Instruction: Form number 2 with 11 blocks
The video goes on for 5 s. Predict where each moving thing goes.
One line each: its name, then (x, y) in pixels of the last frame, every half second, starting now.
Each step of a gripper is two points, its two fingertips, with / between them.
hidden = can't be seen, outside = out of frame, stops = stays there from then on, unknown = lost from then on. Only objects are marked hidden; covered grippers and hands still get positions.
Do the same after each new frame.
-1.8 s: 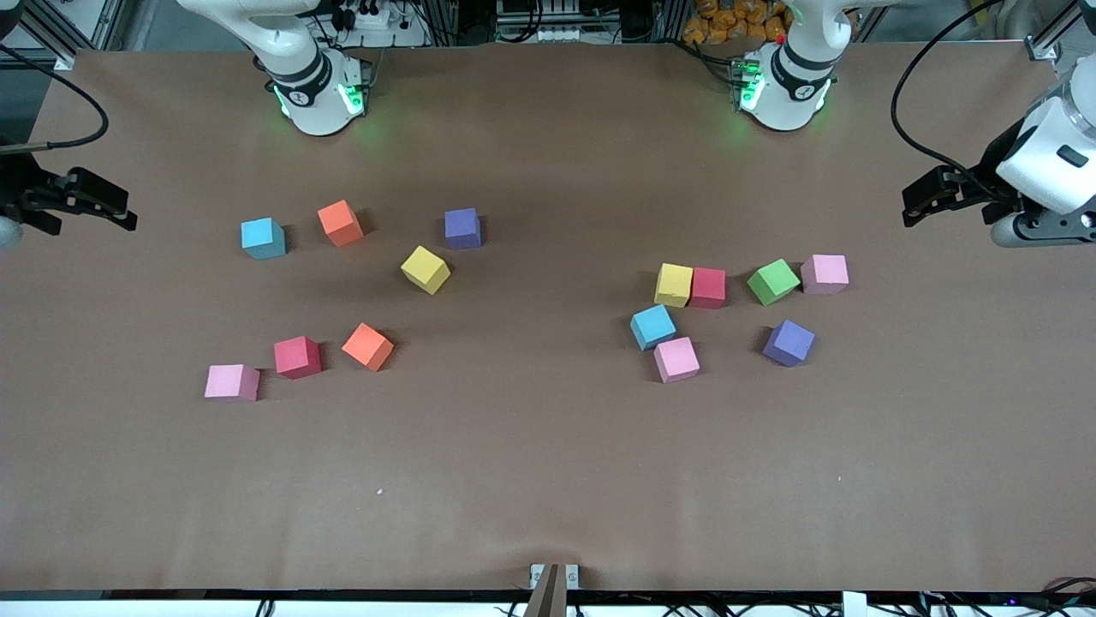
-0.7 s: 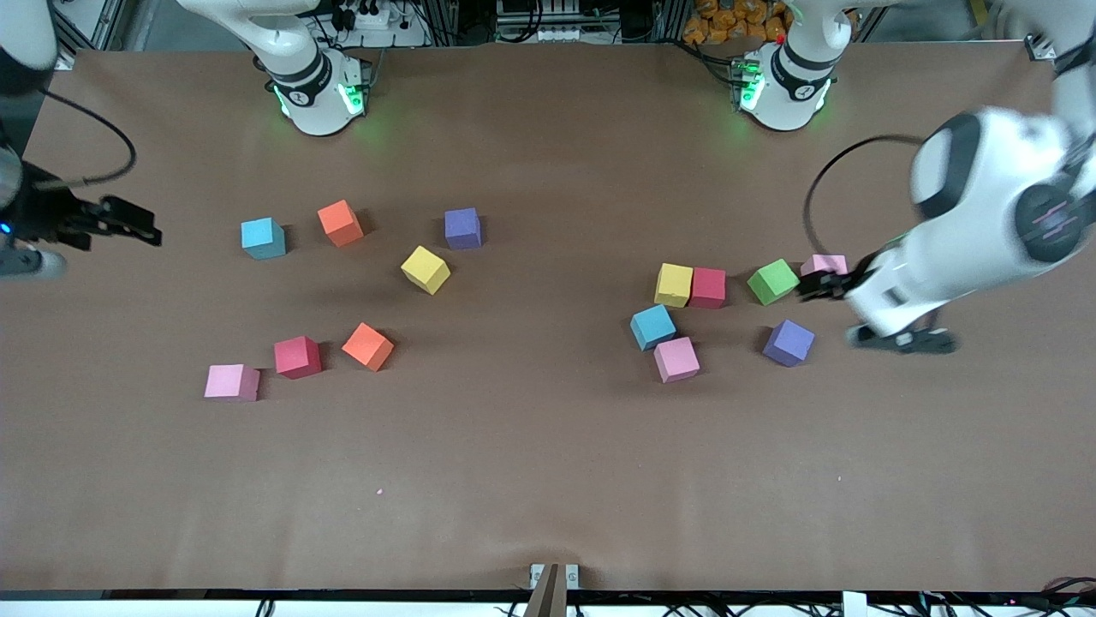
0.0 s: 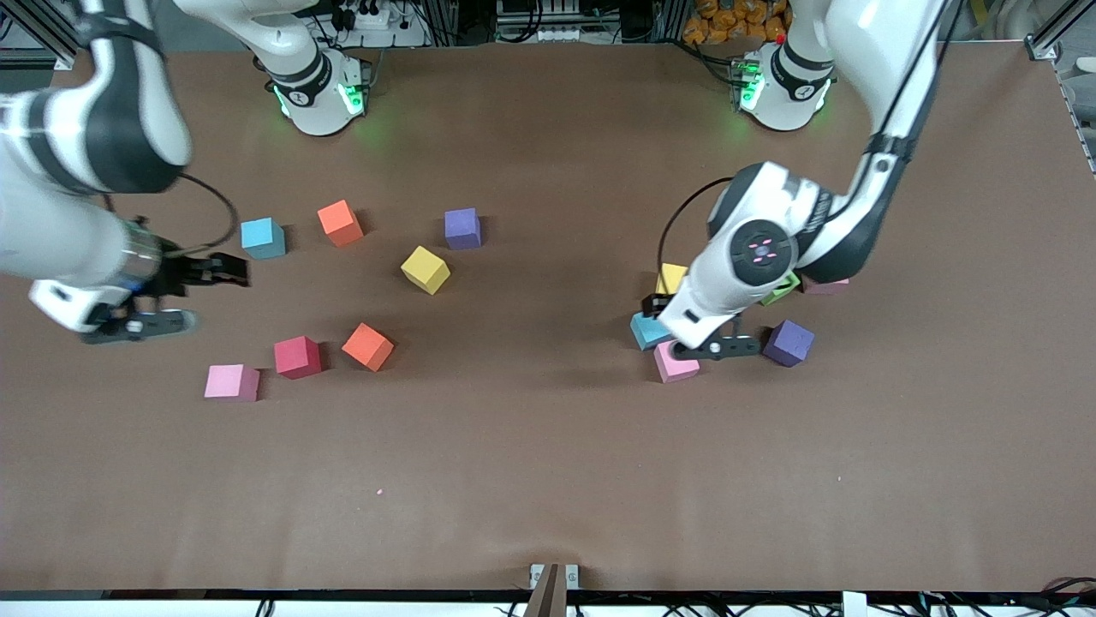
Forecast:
robot's left gripper: (656, 316)/(706, 312) (639, 345)/(684, 333) (635, 342)/(679, 329) (639, 337)/(682, 324) (634, 339)/(675, 325) (635, 334)/(662, 325) (621, 288)/(652, 282) (597, 195)/(627, 193) (573, 180)/(600, 179) (546, 182)/(572, 180) (539, 197)/(564, 194)
robot's right gripper: (189, 290)/(246, 281) (289, 308)/(342, 298) (365, 278)/(412, 268) (425, 234)/(470, 224) (425, 223)/(468, 215) (429, 223)/(471, 218) stops

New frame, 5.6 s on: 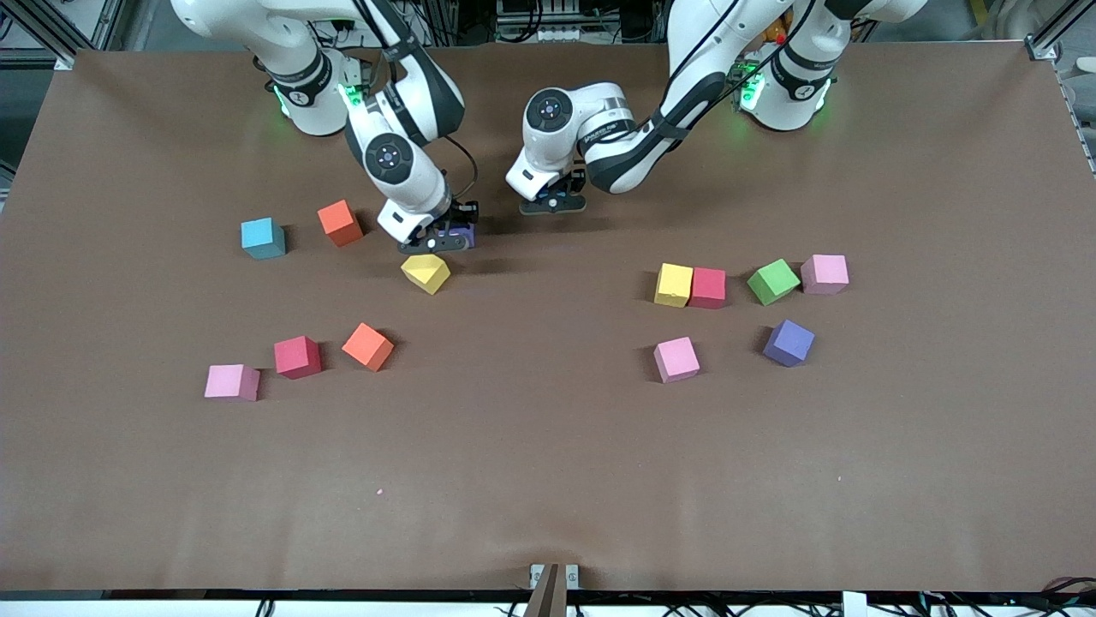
purple block: (459, 230) hidden hidden hidden hidden (479, 179) (507, 186) (511, 191) (514, 196) (518, 201) (520, 204)
robot's left gripper: (536, 197)/(561, 195) (535, 208)/(564, 207) (533, 213)/(574, 209) (549, 229)/(593, 222) (609, 277)/(656, 264) (671, 333)/(722, 329) (671, 366)/(719, 361) (666, 366)/(713, 359) (659, 365)/(703, 355) stops
robot's right gripper: (442, 226)/(465, 224) (433, 219)/(457, 215) (426, 206)/(449, 196) (441, 184)/(461, 169) (445, 180)/(462, 163) (471, 183)/(479, 162) (504, 191)/(505, 170) (512, 199)/(513, 178) (515, 204)/(516, 183) stops

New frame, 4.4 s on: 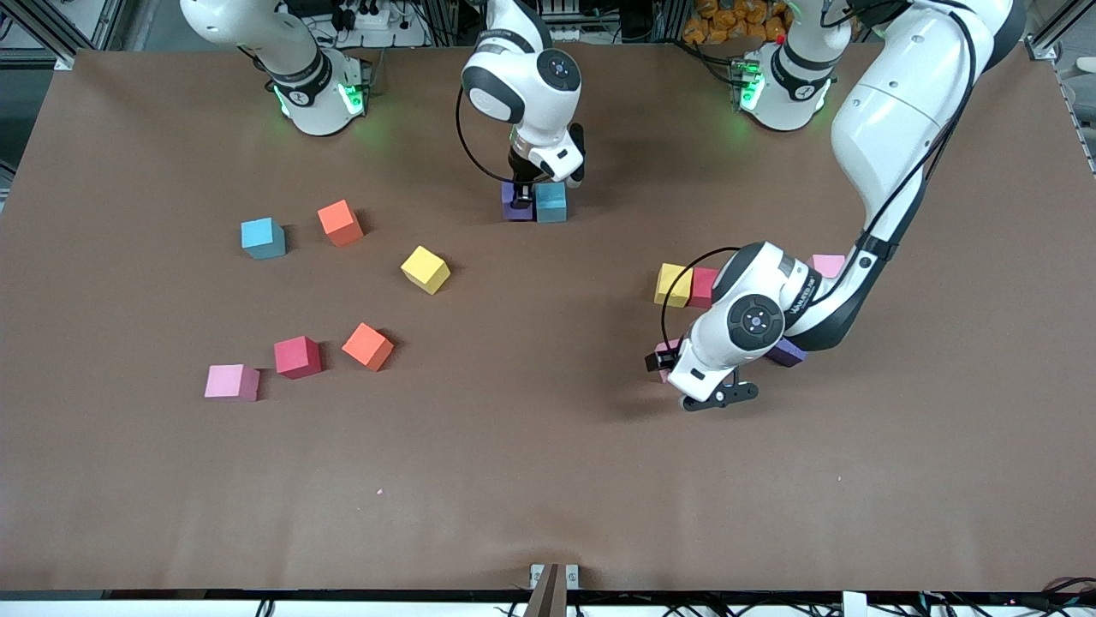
pink block: (676, 360) (676, 360) (677, 360) (681, 364) (687, 361) (685, 334) (658, 290) (633, 241) (615, 221) (604, 212) (593, 202)
robot's left gripper: (658, 367)/(702, 357) (658, 369)/(700, 360) (664, 369)/(692, 363) (671, 376)/(696, 370) (679, 373)/(706, 366) (682, 348)/(708, 335) (656, 303)/(677, 283) (633, 259)/(646, 234) (616, 235)/(618, 211) (606, 217)/(603, 193) (599, 214)/(596, 191)
robot's right gripper: (515, 206)/(516, 185) (516, 209)/(517, 188) (520, 212)/(521, 192) (521, 215)/(521, 190) (521, 218)/(521, 181) (516, 209)/(518, 172) (451, 265)/(467, 225) (403, 293)/(428, 257) stops

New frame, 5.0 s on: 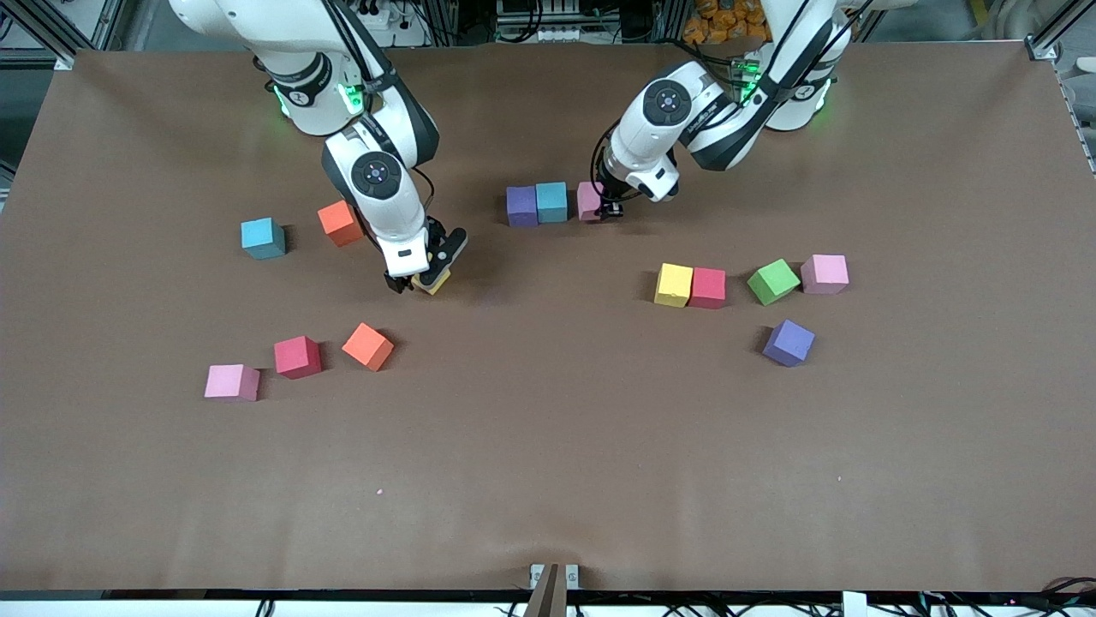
yellow block: (428, 271) (431, 272) (440, 275) (451, 278) (453, 278) (454, 278) (454, 278) (455, 277) (473, 270) (490, 268) (508, 264)
robot's left gripper: (599, 214)/(596, 191) (594, 213)/(592, 190) (595, 216)/(594, 193) (592, 215)/(591, 192) (589, 217)/(588, 194) (588, 216)/(587, 193) (586, 219)/(585, 193) (587, 225)/(586, 187) (590, 228)/(588, 189) (594, 227)/(592, 188) (613, 239)/(617, 198)
robot's right gripper: (409, 286)/(434, 253) (414, 281)/(430, 260) (422, 285)/(437, 265) (435, 282)/(451, 263) (437, 283)/(453, 263) (437, 284)/(453, 264) (437, 284)/(453, 264) (437, 283)/(453, 263) (456, 271)/(476, 254) (472, 268)/(494, 253) (487, 264)/(510, 253)

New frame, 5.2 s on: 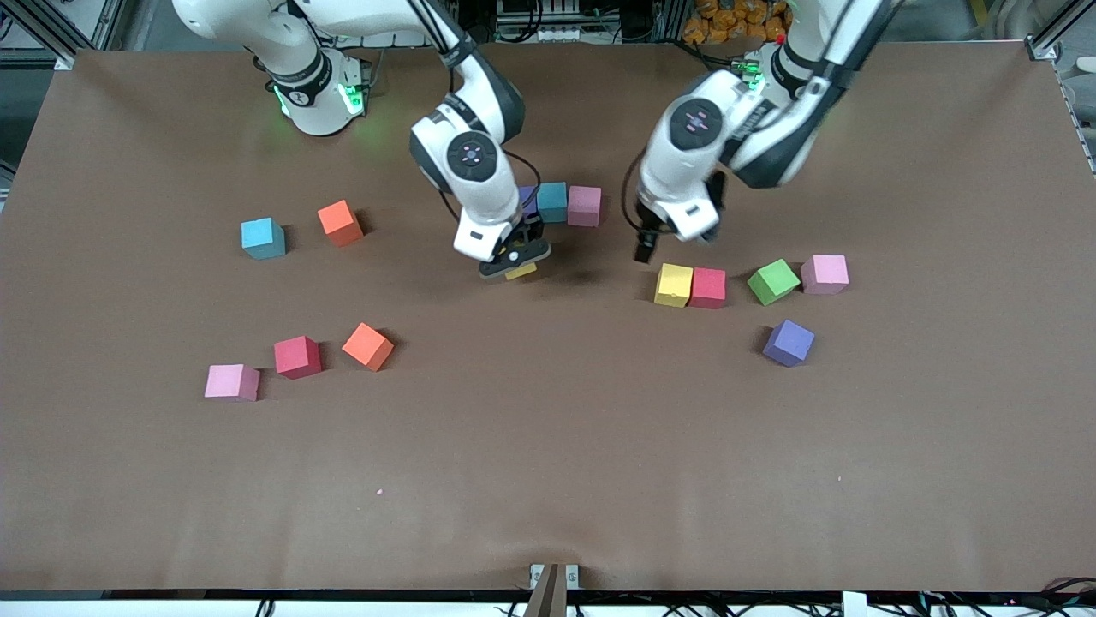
yellow block: (517, 260) (549, 252) (573, 244) (581, 235) (583, 230) stops
robot's left gripper: (641, 256)/(649, 214) (706, 302)/(727, 262) (711, 316)/(752, 292) (682, 307)/(729, 295) (655, 301)/(702, 296) (637, 300)/(684, 299) (635, 305)/(681, 309) (636, 308)/(681, 315) (647, 311)/(692, 317) stops
robot's right gripper: (501, 257)/(525, 247) (532, 247)/(557, 241) (561, 240)/(585, 237) (568, 230)/(592, 228) (570, 226)/(594, 224) (561, 224)/(603, 221) (563, 218)/(606, 216) (554, 221)/(598, 219) (486, 246)/(534, 242) (401, 286)/(451, 281) (348, 329)/(395, 310)

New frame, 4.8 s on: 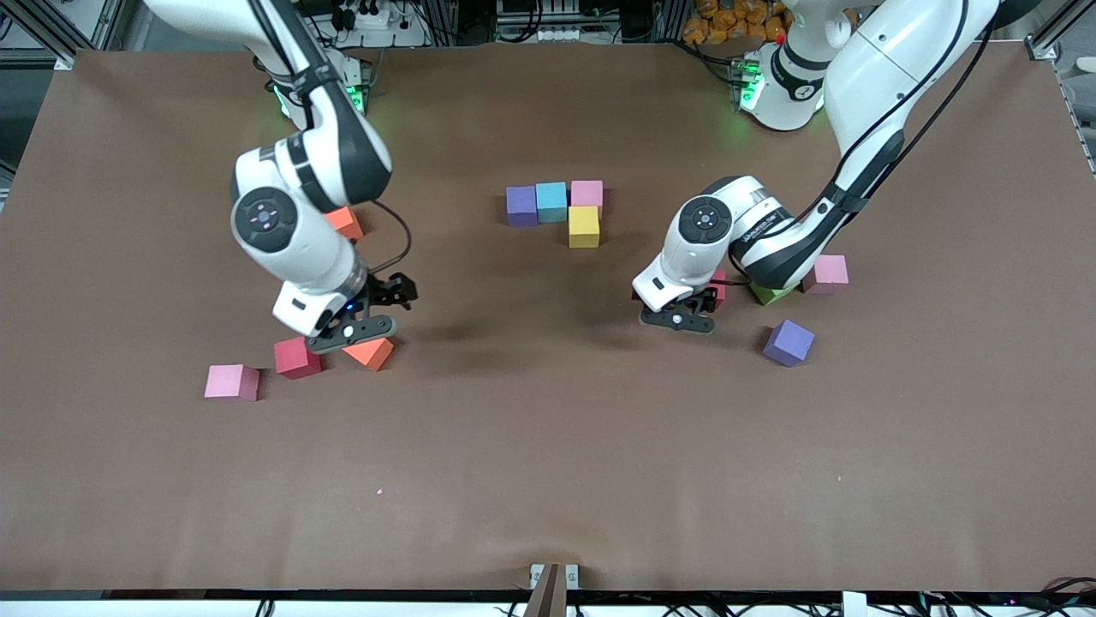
robot's left gripper: (647, 306)/(691, 312) (647, 298)/(691, 305) (647, 294)/(690, 301) (647, 290)/(690, 297) (644, 288)/(684, 293) (653, 289)/(685, 292) (657, 287)/(683, 290) (615, 285)/(642, 287) (589, 286)/(615, 285) (582, 283)/(607, 278) (576, 274)/(600, 270)
robot's right gripper: (357, 317)/(407, 305) (352, 343)/(395, 317) (343, 357)/(379, 323) (352, 356)/(382, 321) stops

